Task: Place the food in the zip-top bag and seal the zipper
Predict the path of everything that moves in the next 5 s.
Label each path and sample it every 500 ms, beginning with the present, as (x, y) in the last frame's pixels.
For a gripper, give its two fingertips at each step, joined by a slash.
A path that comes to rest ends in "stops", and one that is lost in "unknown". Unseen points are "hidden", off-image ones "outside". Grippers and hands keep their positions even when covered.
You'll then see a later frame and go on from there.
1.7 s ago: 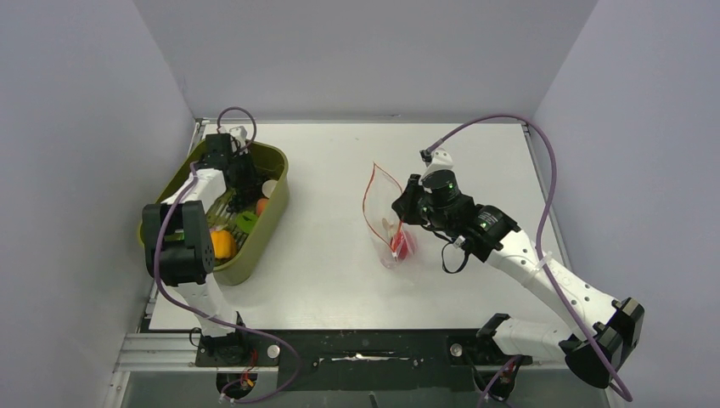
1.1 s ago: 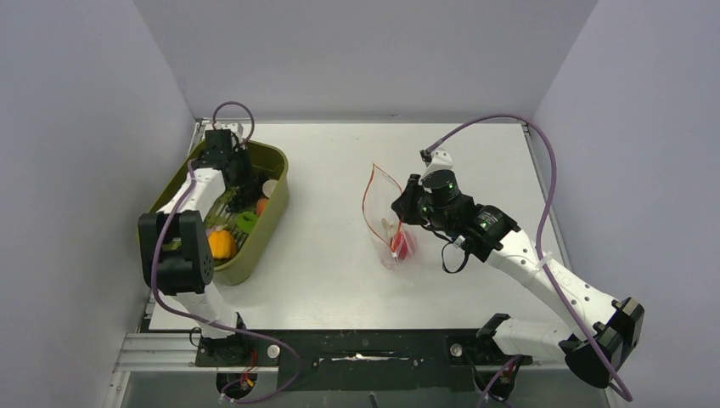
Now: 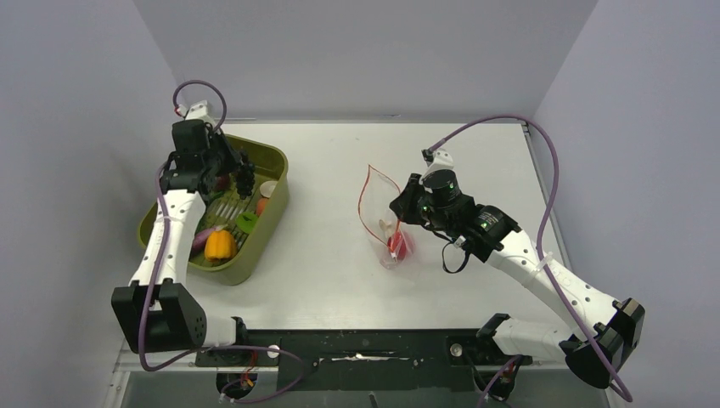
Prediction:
clear zip-top bag with orange zipper: (386, 220) (382, 219) (377, 216) (371, 210) (363, 205) (361, 205) (361, 205) (359, 204) (359, 204) (357, 203) (356, 209)
bunch of dark grapes: (244, 177) (250, 164) (260, 153) (291, 152) (324, 158) (343, 160) (350, 165) (356, 172) (352, 180) (353, 190) (355, 204)
robot's left gripper: (237, 156)/(239, 156) (238, 145)/(239, 144) (246, 136)/(247, 136) (274, 127)/(275, 127) (323, 138)/(324, 138) (340, 139)/(340, 139) (348, 141)/(349, 141) (354, 149)/(354, 148) (349, 160)/(349, 160) (347, 171)/(348, 171) (351, 183)/(354, 182)
robot's right gripper: (391, 205)/(393, 205) (389, 205)/(391, 205) (381, 198)/(383, 198) (375, 194)/(377, 194) (370, 187)/(372, 188) stops

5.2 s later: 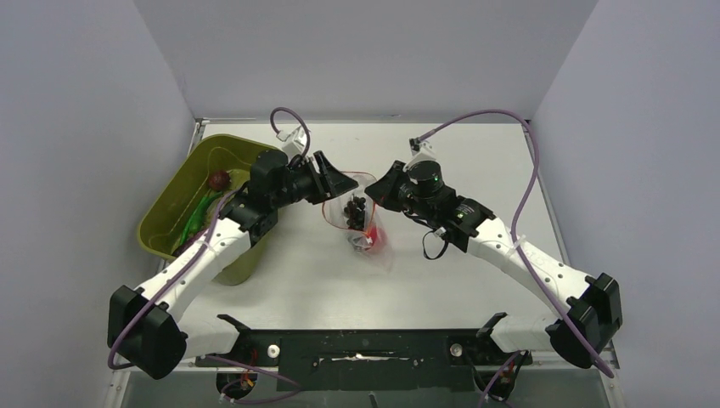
clear zip-top bag with orange zipper: (356, 214) (360, 212) (365, 209) (372, 205) (377, 218) (379, 220) stops
bunch of dark grapes: (356, 212) (362, 214) (366, 212) (372, 209) (378, 217) (379, 218) (379, 218) (380, 217) stops
robot's left gripper: (346, 186)/(356, 183) (329, 188)/(344, 187) (339, 192)/(341, 192) (353, 177)/(354, 177) (348, 186)/(359, 185) (288, 162)/(315, 158) (224, 162)/(260, 155) (210, 179)/(241, 175) (206, 180)/(235, 179) stops
robot's right gripper: (367, 190)/(368, 191) (369, 192)/(371, 193) (371, 195)/(373, 195) (391, 196)/(393, 197) (393, 208)/(395, 208) (395, 210)/(397, 211) (395, 211)/(397, 211) (397, 210)/(399, 210) (400, 208)/(402, 208) stops

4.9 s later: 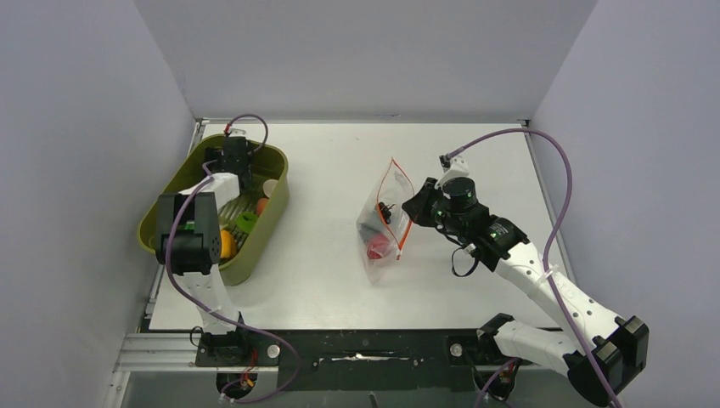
dark red round fruit: hidden hidden hidden hidden hidden hidden hidden (286, 162) (348, 174) (383, 189) (382, 197)
robot's left gripper: (206, 177)/(230, 180) (208, 173)/(228, 176) (208, 175)/(229, 177) (211, 176)/(227, 177) (209, 176)/(225, 175) (214, 172)/(231, 169) (236, 164)/(251, 159) (275, 158)/(286, 154) (341, 170)/(351, 169) (379, 184)/(388, 183) (373, 192)/(384, 190)

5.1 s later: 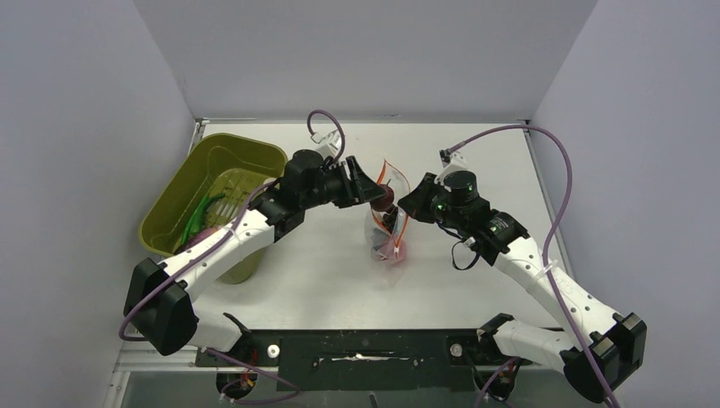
clear zip-top bag with orange zipper: (387, 218) (387, 218) (388, 217) (389, 217) (392, 216) (396, 214) (399, 224) stops
bunch of dark grapes: (388, 220) (387, 218) (387, 218) (388, 218) (390, 216) (394, 214) (400, 226) stops
dark red round fruit: (381, 198) (385, 215) (387, 222) (388, 223) (391, 222) (396, 219) (401, 230) stops
robot's left gripper: (373, 194)/(384, 191) (369, 200)/(386, 197) (360, 198)/(381, 197) (369, 197)/(376, 196) (375, 198)/(376, 198) (379, 186)/(380, 186) (370, 187)/(381, 188) (292, 162)/(313, 159) (211, 183)/(234, 173) (202, 191)/(224, 188) (199, 186)/(216, 191)
robot's right gripper: (401, 202)/(402, 202) (400, 200)/(402, 200) (401, 199)/(402, 200) (401, 199)/(403, 200) (402, 200)/(404, 201) (415, 197)/(417, 198) (412, 202)/(414, 202) stops

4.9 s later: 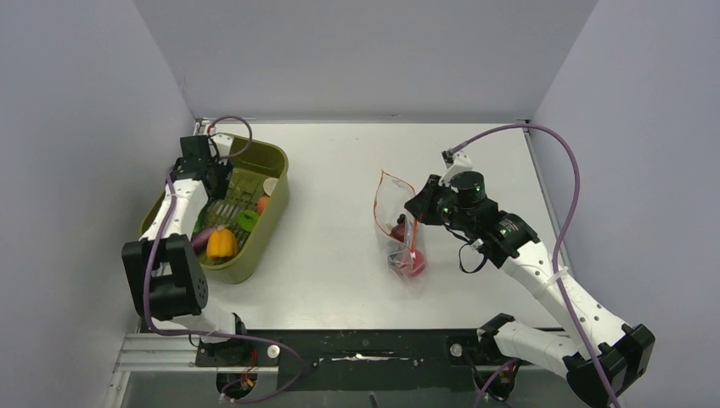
clear zip-top bag with orange zipper: (399, 224) (401, 222) (401, 221) (401, 220) (404, 219) (405, 219) (403, 222) (395, 221) (388, 220) (383, 219) (382, 220)
dark red round fruit: (401, 232) (401, 230) (402, 228) (402, 227) (404, 225) (406, 224) (404, 227) (398, 227) (389, 225) (380, 223) (377, 223)
dark green cucumber: (202, 210) (202, 210) (202, 210) (207, 207) (210, 206) (213, 202) (220, 191) (234, 170) (274, 168) (320, 173) (357, 188)
robot's left gripper: (199, 186)/(217, 190) (202, 199)/(216, 205) (205, 202)/(216, 207) (208, 200)/(219, 206) (214, 197)/(220, 200) (220, 187)/(226, 189) (221, 173)/(227, 174) (226, 154)/(233, 153) (256, 133)/(261, 133) (314, 156)/(318, 157) (357, 170)/(361, 172)
robot's right gripper: (407, 204)/(409, 204) (409, 200)/(411, 200) (411, 197)/(413, 197) (413, 196)/(415, 196) (415, 195)/(416, 195) (417, 194)/(419, 194) (413, 198)/(415, 198) (401, 195)/(402, 196) (383, 196)/(384, 197) (379, 194)/(380, 194) (376, 196)/(377, 196)

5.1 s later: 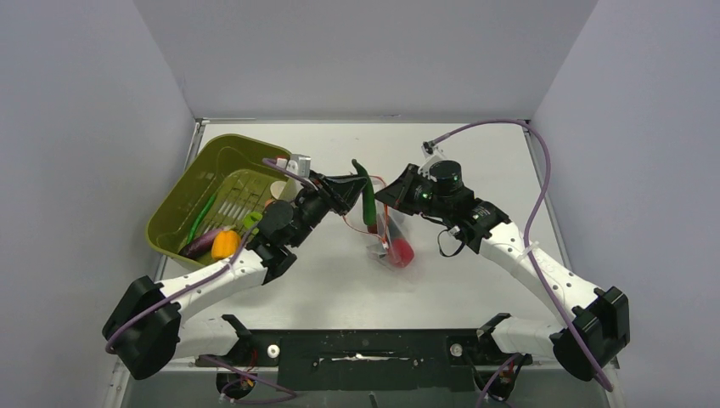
clear zip-top bag with orange zipper: (381, 220) (382, 220) (382, 220) (382, 220) (381, 220) (385, 222) (389, 224) (393, 226) (397, 228) (401, 231) (405, 233)
dark red round fruit: (377, 223) (378, 223) (379, 223) (379, 222) (379, 222) (384, 224) (388, 226) (392, 228) (397, 230) (401, 232) (406, 234)
dark green cucumber: (367, 192) (367, 203) (369, 210) (370, 217) (368, 219) (374, 225) (379, 231) (385, 237) (391, 243) (397, 249) (403, 255)
robot's left gripper: (361, 175)/(365, 177) (358, 185)/(363, 186) (364, 196)/(369, 196) (358, 198)/(372, 199) (340, 200)/(356, 200) (355, 206)/(356, 206) (365, 181)/(366, 181) (363, 190)/(374, 193) (313, 175)/(341, 177) (224, 170)/(264, 171) (201, 185)/(227, 191)
robot's right gripper: (376, 196)/(377, 196) (377, 195)/(378, 195) (380, 191)/(381, 192) (381, 190)/(382, 191) (381, 190)/(383, 191) (391, 196)/(396, 197) (406, 185)/(408, 186) (404, 198)/(406, 198) (405, 202)/(406, 202) (407, 204)/(409, 204) (412, 209)/(414, 209)

